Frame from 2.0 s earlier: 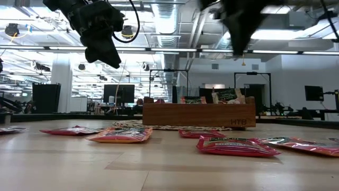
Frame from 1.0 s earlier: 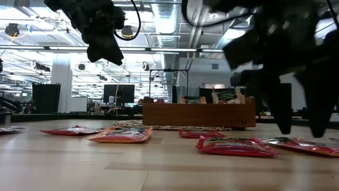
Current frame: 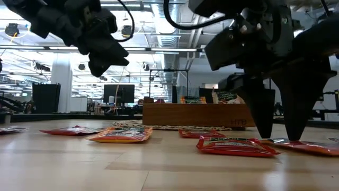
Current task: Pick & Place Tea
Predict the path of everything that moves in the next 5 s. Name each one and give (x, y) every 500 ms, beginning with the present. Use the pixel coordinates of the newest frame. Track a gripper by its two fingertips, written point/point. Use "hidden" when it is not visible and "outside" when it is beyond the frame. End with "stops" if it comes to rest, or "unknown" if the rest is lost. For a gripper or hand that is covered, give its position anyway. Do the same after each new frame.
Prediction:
orange tea packet: (302, 147) (297, 142) (287, 115) (249, 69) (202, 60) (193, 74) (192, 86) (194, 93) (194, 99) (195, 103) (196, 107)
robot's left gripper: (128, 62)/(127, 55) (120, 71)/(118, 65) (115, 75)/(113, 69) (116, 74)/(114, 67) stops
robot's right gripper: (292, 142)/(267, 140) (290, 151)/(273, 148) (291, 141)/(290, 141) (225, 49)/(225, 49) (200, 53)/(200, 53) (190, 73)/(190, 73) (191, 81)/(191, 81) (193, 86)/(193, 86) (195, 90)/(195, 90) (194, 91)/(194, 90) (195, 94)/(195, 90)

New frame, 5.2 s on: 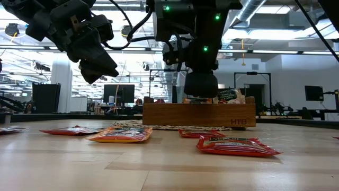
orange tea packet: (120, 136) (120, 136) (120, 136) (120, 136) (120, 136) (120, 136) (120, 136) (121, 136) (127, 134) (138, 128) (151, 94)
robot's left gripper: (117, 73)/(116, 66) (117, 73)/(115, 66) (110, 71)/(107, 63) (129, 42)/(128, 31) (131, 77)/(132, 69) (133, 121)/(131, 119) (135, 120)/(134, 119) (132, 129)/(132, 129) (130, 135)/(130, 135) (150, 117)/(150, 117) (164, 72)/(164, 72)
robot's right gripper: (195, 95)/(196, 89) (202, 82)/(201, 72) (253, 32)/(249, 31) (240, 27)/(240, 30) outside/(243, 5) outside/(245, 3) outside stops

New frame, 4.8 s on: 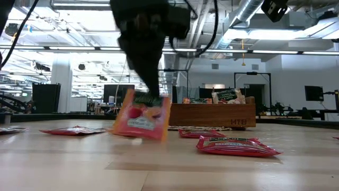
orange tea packet: (142, 115) (164, 63) (180, 9) (177, 11) (176, 14) (174, 16) (178, 13) (176, 17) (175, 16) (175, 15) (178, 29)
robot's left gripper: (156, 94)/(156, 94) (168, 41)/(168, 41) outside outside outside outside outside outside outside (183, 2)/(183, 1) (182, 6)/outside
robot's right gripper: outside outside outside/(226, 11) outside/(205, 12) outside/(188, 7) outside/(186, 4) outside/(185, 8) (187, 4)/(187, 11) (187, 6)/(187, 7) (187, 7)/(187, 7) (188, 15)/(188, 15)

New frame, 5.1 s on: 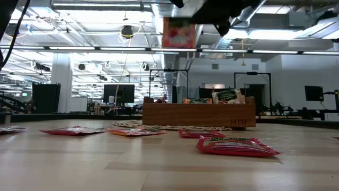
orange tea packet: (179, 33) (191, 64) (196, 81) (196, 88) (196, 95) (197, 96) (197, 96) (197, 99) (198, 102) (198, 108) (198, 108)
robot's left gripper: (181, 7)/outside (148, 17)/(148, 12) (138, 27)/(139, 17) (116, 35)/(116, 23) (112, 35)/(111, 22) (112, 34)/(111, 21) (112, 34)/(111, 20) (112, 34)/(111, 20) (112, 34)/(111, 20) (114, 27)/(112, 13) (122, 45)/(123, 30)
robot's right gripper: (189, 22)/(189, 22) (199, 57)/(199, 57) (202, 69)/(202, 69) (199, 82)/(199, 82) (202, 84)/(202, 84) (201, 84)/(201, 84) (202, 84)/(202, 84) (204, 89)/(204, 89) (205, 89)/(205, 89) (206, 73)/(209, 76) (252, 45)/(252, 48)

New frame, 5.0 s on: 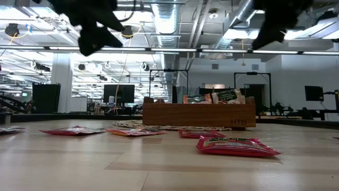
orange tea packet: (135, 132) (135, 132) (135, 132) (135, 132) (138, 131) (158, 98) (183, 56) (203, 29) (208, 24) (206, 27) (205, 29)
robot's left gripper: (122, 45)/(123, 30) (153, 74)/(151, 70) (156, 110)/(148, 113) (160, 110)/(151, 112) (153, 137)/(144, 139) (161, 126)/(161, 126) (185, 68)/(185, 68) (213, 16)/(213, 16) (212, 16)/(212, 16) (209, 19)/(209, 19) (210, 19)/(210, 19)
robot's right gripper: (252, 45)/(252, 48) (261, 33)/(261, 39) (261, 29)/(259, 35) (260, 30)/(259, 35) (258, 24)/(257, 31) (258, 24)/(257, 30) (261, 21)/(260, 28) (238, 15)/(237, 26) (214, 14)/(214, 32) (208, 20)/(208, 24) (209, 24)/(209, 24)

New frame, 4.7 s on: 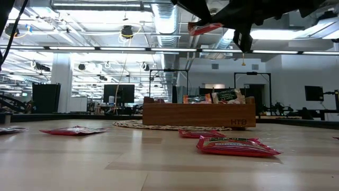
orange tea packet: (205, 28) (206, 30) (205, 34) (204, 47) (194, 74) (199, 85) (196, 87) (194, 94) (194, 94) (194, 97) (195, 100)
robot's left gripper: (209, 19)/(209, 19) (210, 19)/(210, 19) (210, 18)/(213, 17) (187, 19)/(189, 19) (159, 35)/(159, 33) (147, 15)/(147, 4) (130, 4)/outside (124, 4)/outside stops
robot's right gripper: (208, 22)/(208, 22) (209, 25)/(209, 25) (209, 30)/(209, 30) (209, 40)/(209, 40) (199, 73)/(199, 73) (203, 80)/(203, 80) (198, 81)/(198, 81) (195, 88)/(195, 88) (197, 90)/(197, 90) (198, 93)/(198, 94) (205, 91)/(208, 93)

